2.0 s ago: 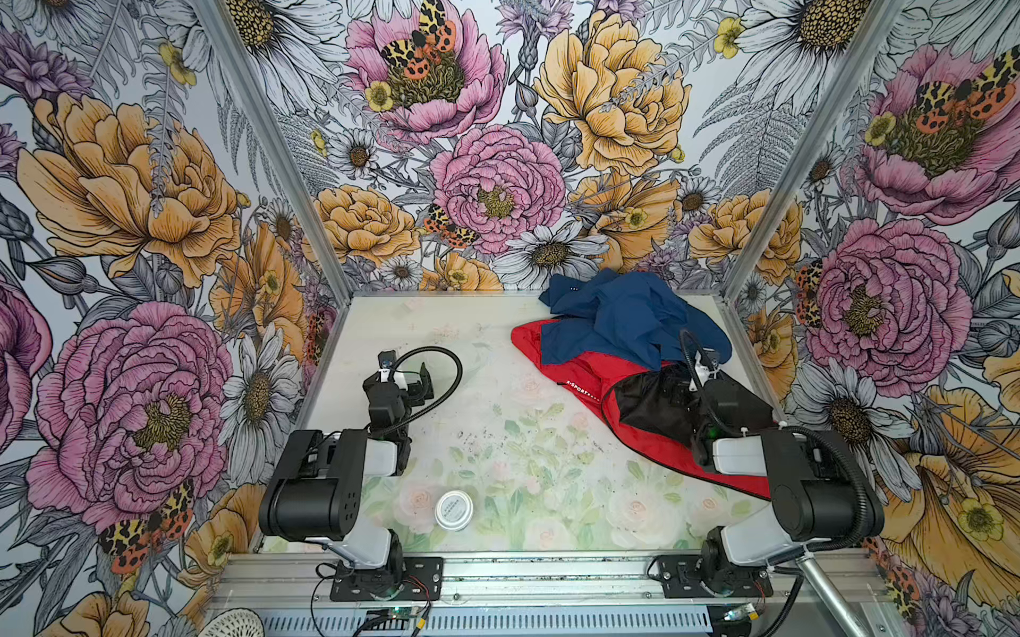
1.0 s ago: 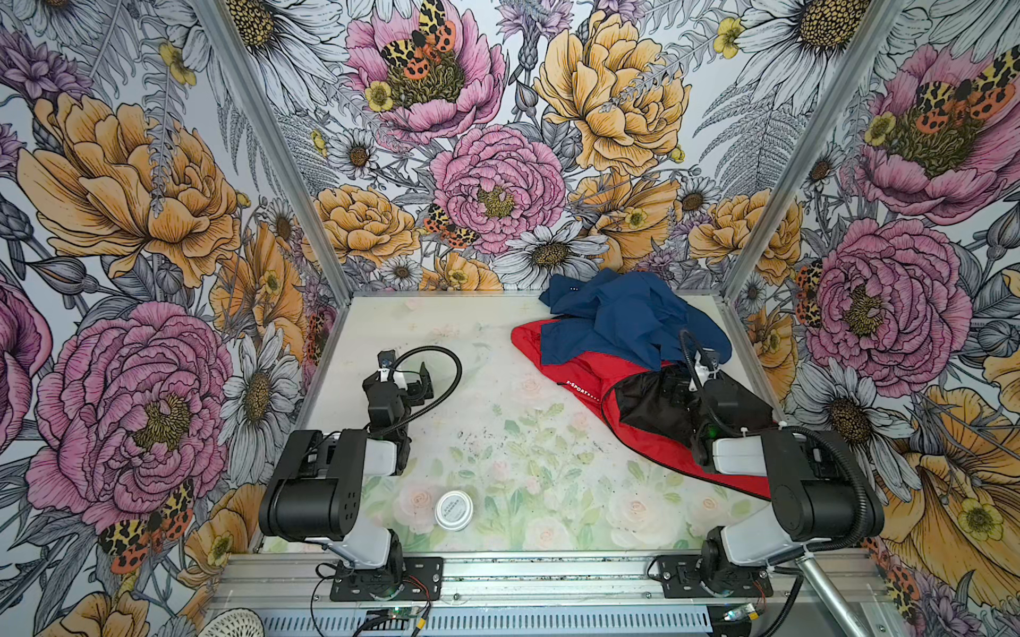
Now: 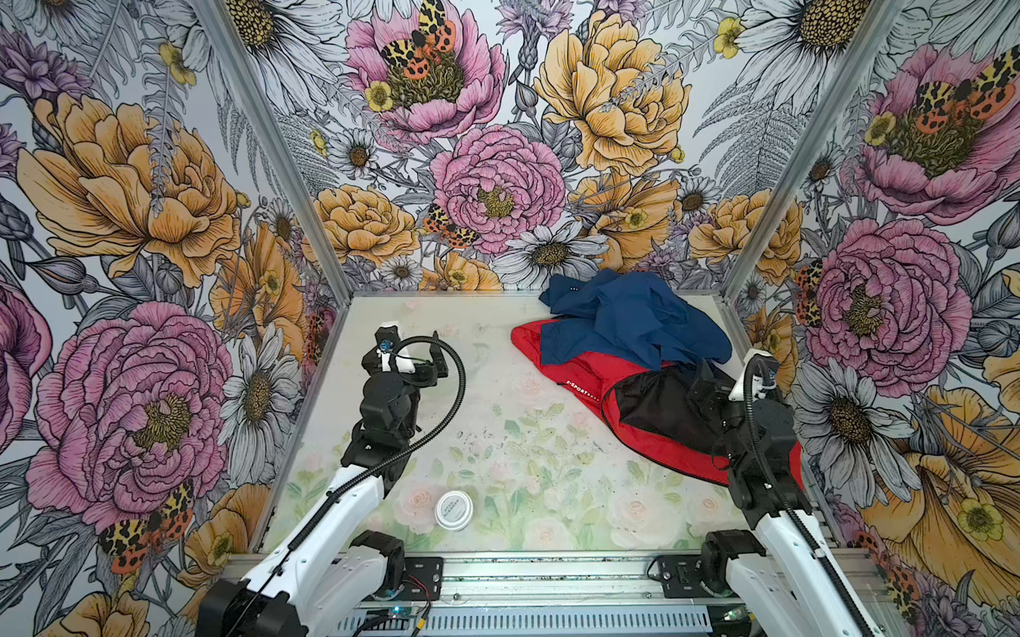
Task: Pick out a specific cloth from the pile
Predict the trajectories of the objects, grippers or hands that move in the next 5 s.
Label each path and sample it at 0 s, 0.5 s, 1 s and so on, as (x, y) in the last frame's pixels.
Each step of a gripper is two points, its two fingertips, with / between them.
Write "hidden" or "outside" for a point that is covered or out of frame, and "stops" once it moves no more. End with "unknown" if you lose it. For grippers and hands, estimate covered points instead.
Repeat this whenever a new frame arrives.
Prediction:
blue jacket: (631, 320) (631, 320) (631, 320) (631, 320) (631, 320) (638, 316) (648, 309) (658, 299) stops
left gripper: (384, 339)/(435, 333) (427, 345)/(475, 349) (448, 350)/(494, 358) (462, 354)/(504, 360) (496, 355)/(531, 363) (556, 363)/(583, 378) (609, 372)/(626, 391) (624, 381)/(635, 400) (616, 391)/(621, 397) (608, 387)/(613, 392) (590, 373)/(594, 377)
right gripper: (706, 390)/(744, 382) (664, 329)/(699, 324) (628, 309)/(658, 303) (607, 323)/(633, 315) (615, 323)/(620, 318) (637, 295)/(642, 290) (668, 266)/(673, 261) (700, 242)/(705, 237) stops

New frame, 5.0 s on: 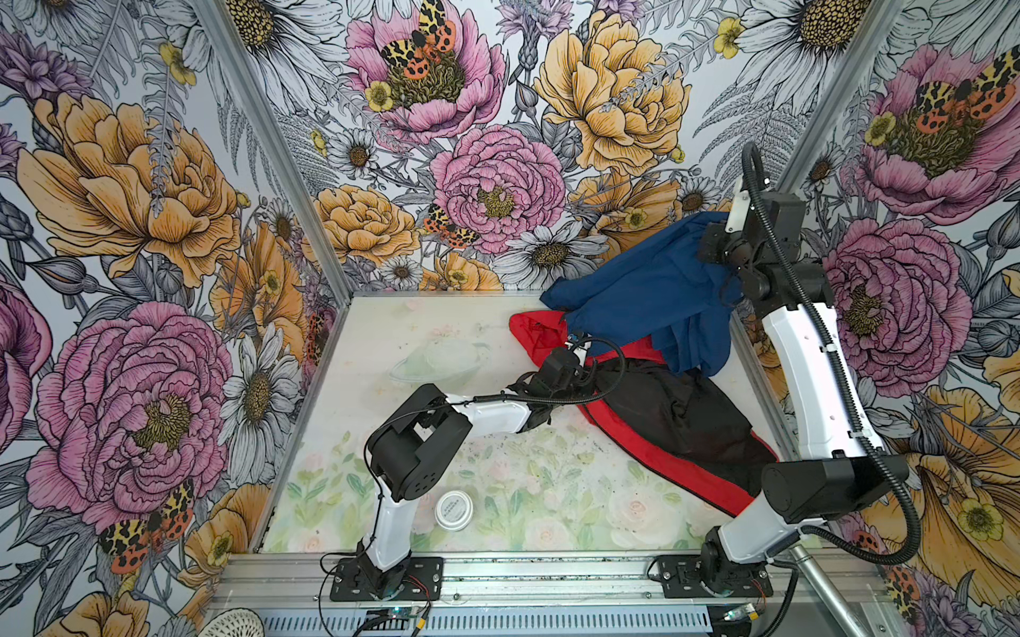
blue jacket: (660, 295) (662, 293) (663, 294) (667, 301) (680, 320) (678, 332) (674, 342) (669, 348) (666, 353) (663, 359) (660, 366)
red jacket with black lining: (657, 409) (624, 419) (577, 423) (528, 417) (497, 399) (471, 384) (446, 371) (417, 368) (404, 368) (399, 372) (395, 376)
small white jar: (454, 510) (454, 510) (454, 510) (445, 510) (401, 510) (391, 509) stops
left gripper: (590, 373)/(594, 377) (556, 362)/(561, 367) (525, 351)/(530, 354) (498, 335)/(503, 338) (476, 313)/(481, 316) (453, 298)/(457, 301) (429, 285)/(433, 288) (403, 282)/(408, 285) (385, 288)/(390, 291) (374, 296)/(378, 299) (364, 308)/(370, 311)
right gripper: (700, 244)/(704, 239) (702, 244)/(706, 239) (704, 246)/(708, 241) (707, 252)/(712, 247) (711, 262)/(716, 258) (703, 277)/(708, 272) (691, 293)/(696, 288) (680, 305)/(684, 300) (671, 315)/(676, 310) (661, 323)/(665, 318) (648, 337)/(653, 332)

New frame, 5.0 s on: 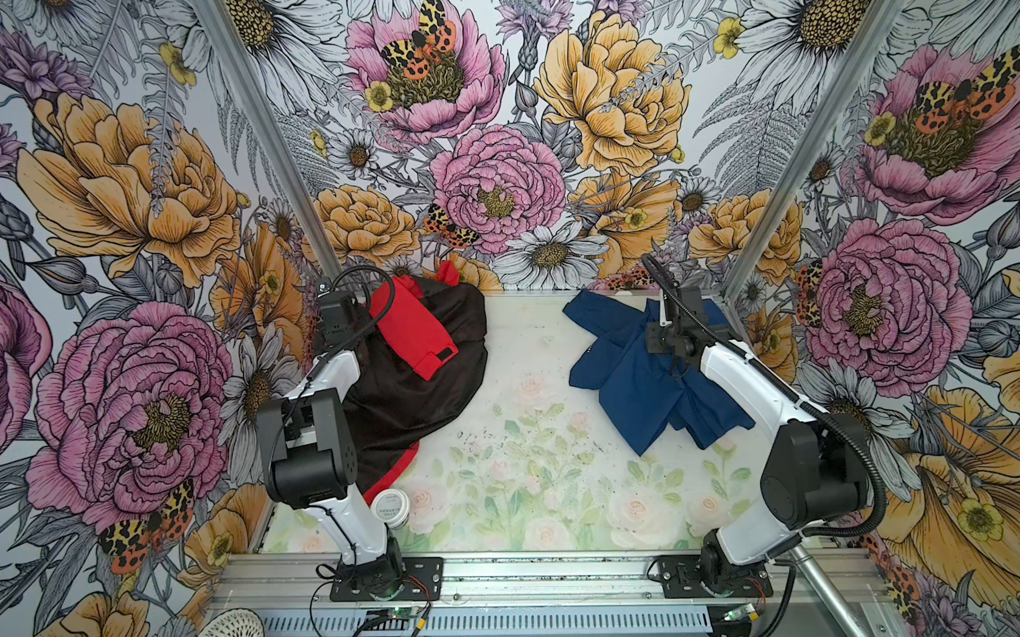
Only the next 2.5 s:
left gripper: (363, 309)/(370, 312) (351, 309)/(376, 314) (341, 308)/(375, 311) (365, 344)/(406, 349) (376, 378)/(416, 379) (379, 375)/(420, 375)
right gripper: (647, 338)/(652, 333) (642, 346)/(657, 336) (651, 327)/(679, 319) (665, 377)/(701, 369) (663, 390)/(701, 382) (660, 380)/(699, 372)

